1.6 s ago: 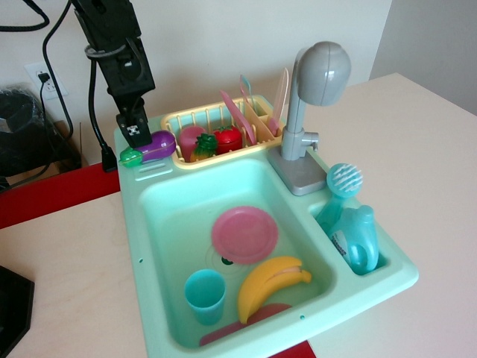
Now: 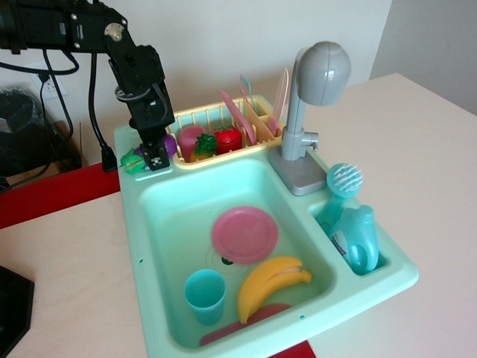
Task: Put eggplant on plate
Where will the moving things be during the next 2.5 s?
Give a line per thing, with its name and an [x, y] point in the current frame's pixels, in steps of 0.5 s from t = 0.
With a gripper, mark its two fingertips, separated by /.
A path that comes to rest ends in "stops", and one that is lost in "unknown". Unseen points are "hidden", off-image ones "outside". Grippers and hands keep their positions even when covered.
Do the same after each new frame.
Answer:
purple toy eggplant: [151, 154] [190, 178] [216, 198] [222, 213] [228, 228] [233, 240]
black robot gripper: [160, 169]/[152, 150] [199, 194]/[193, 175] [220, 211]/[214, 191] [213, 216]/[206, 194] [206, 221]/[199, 197] [200, 225]/[193, 200]

